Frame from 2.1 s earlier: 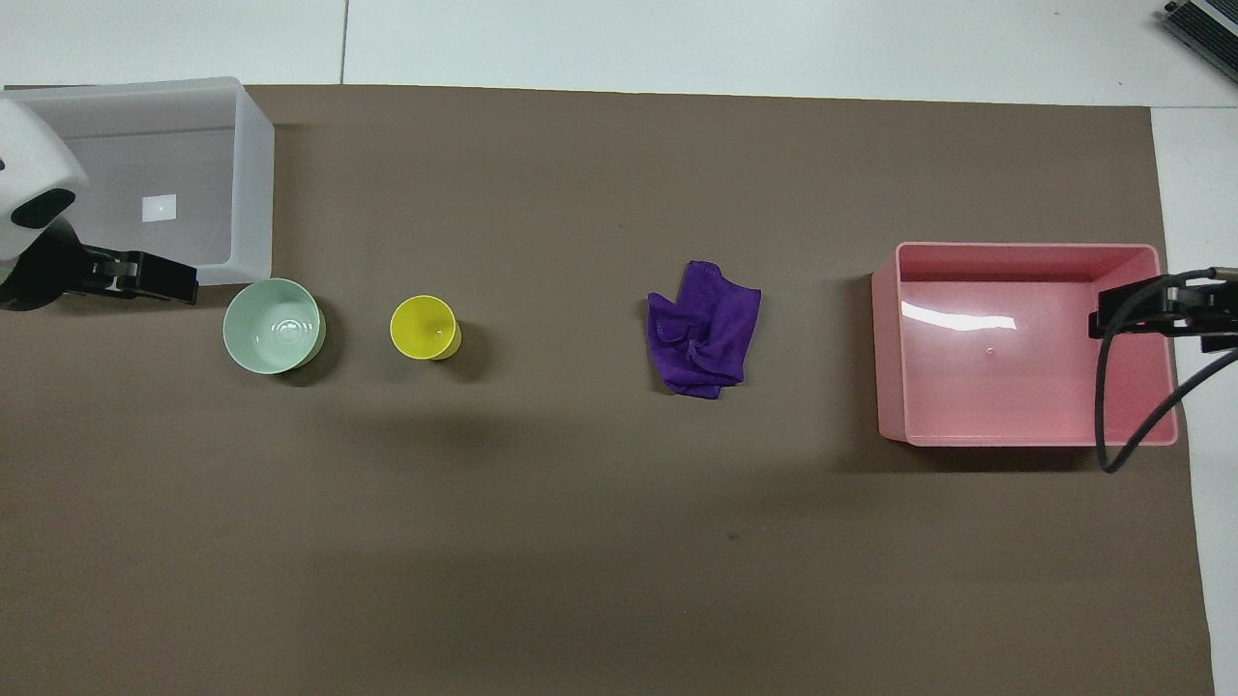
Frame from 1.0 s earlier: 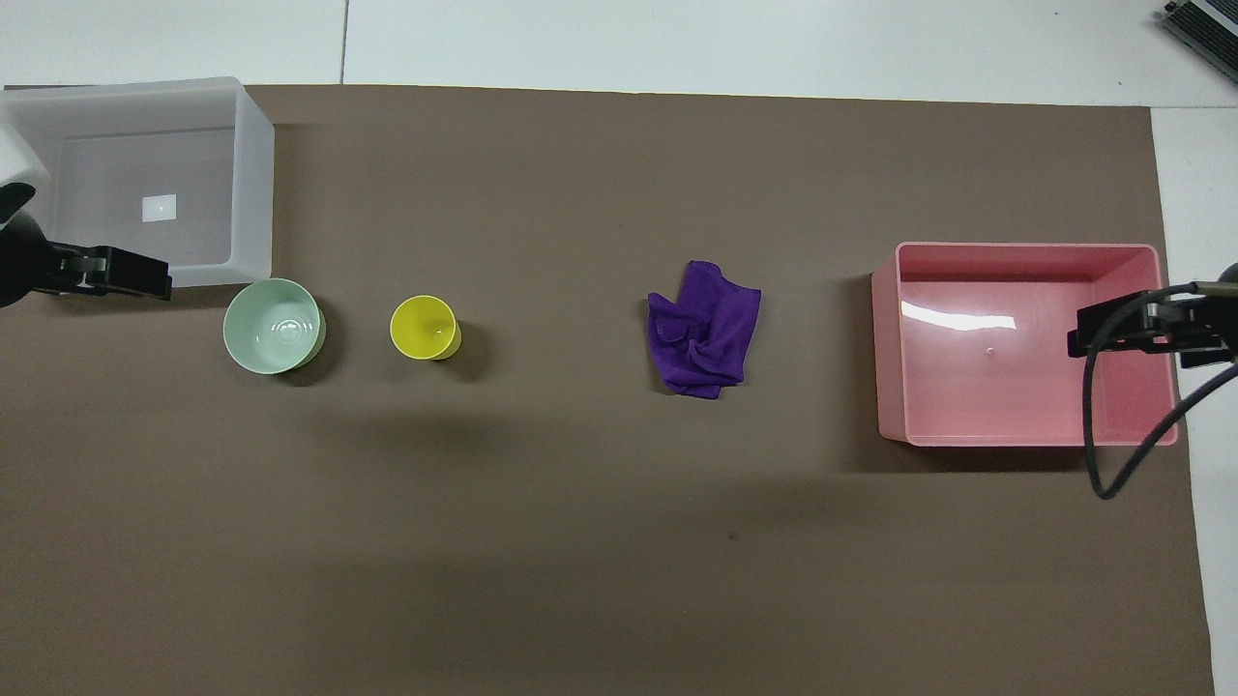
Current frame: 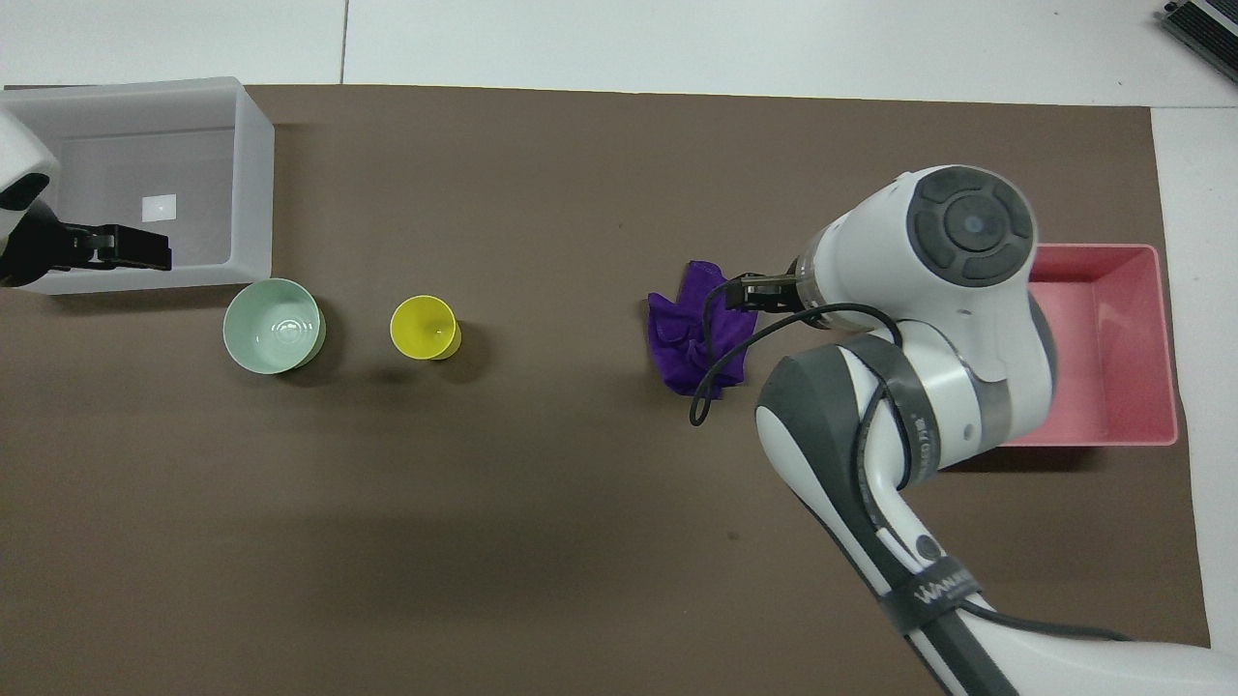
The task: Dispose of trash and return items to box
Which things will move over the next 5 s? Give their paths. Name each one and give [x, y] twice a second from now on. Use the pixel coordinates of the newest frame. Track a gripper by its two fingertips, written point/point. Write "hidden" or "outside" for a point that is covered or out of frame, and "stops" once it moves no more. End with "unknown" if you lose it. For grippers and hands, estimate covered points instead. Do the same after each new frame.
pale green bowl: [273, 327] [273, 327] [273, 327] [274, 327] [283, 323] [238, 292] [167, 218] [155, 179] [171, 175] stops
crumpled purple cloth: [702, 331] [702, 331] [702, 331] [702, 331] [710, 335] [774, 333] [947, 325] [1029, 336] [1016, 357] [988, 355] [973, 354]
robot's left gripper: [161, 257]/[66, 257] [218, 277]/[137, 278] [252, 312]/[177, 316] [269, 322]/[199, 332] [254, 328]/[241, 330] [189, 303]/[187, 303] [105, 227]/[104, 227] [80, 161]/[78, 162] [123, 179]/[122, 179] [141, 169]/[101, 175] [201, 186]/[122, 187]
robot's right gripper: [828, 304]/[748, 303] [766, 323]/[697, 323] [745, 326]/[680, 326] [730, 330]/[692, 331] [718, 334]/[711, 334] [765, 329]/[756, 329] [978, 308]/[968, 308] [1109, 323]/[1100, 323] [1041, 353]/[1033, 353] [1017, 353]/[998, 351] [1049, 332]/[975, 326]

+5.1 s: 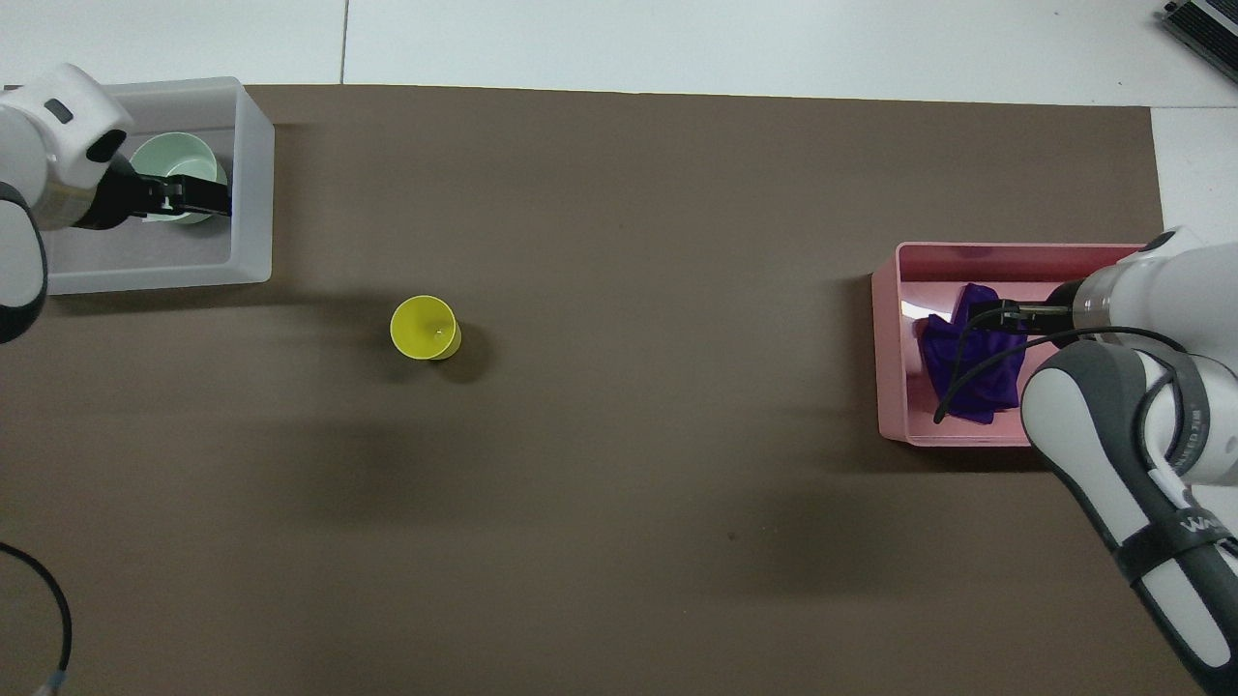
yellow cup: [426, 329] [426, 329] [426, 329] [389, 289] [293, 230] [173, 167] stops
robot's left gripper: [224, 205]/[145, 206] [382, 287]/[308, 285] [423, 324]/[374, 320] [382, 301]/[380, 301] [237, 210]/[235, 211] [117, 160]/[115, 160] [131, 165]/[130, 165] [161, 159]/[110, 164] [193, 174]/[111, 171] [194, 250]/[100, 236] [166, 276]/[61, 259]
robot's right gripper: [1046, 328]/[972, 320] [1092, 324]/[1005, 312] [1201, 339]/[1093, 326] outside/[1134, 347] outside/[1136, 350] outside/[1125, 350] stops

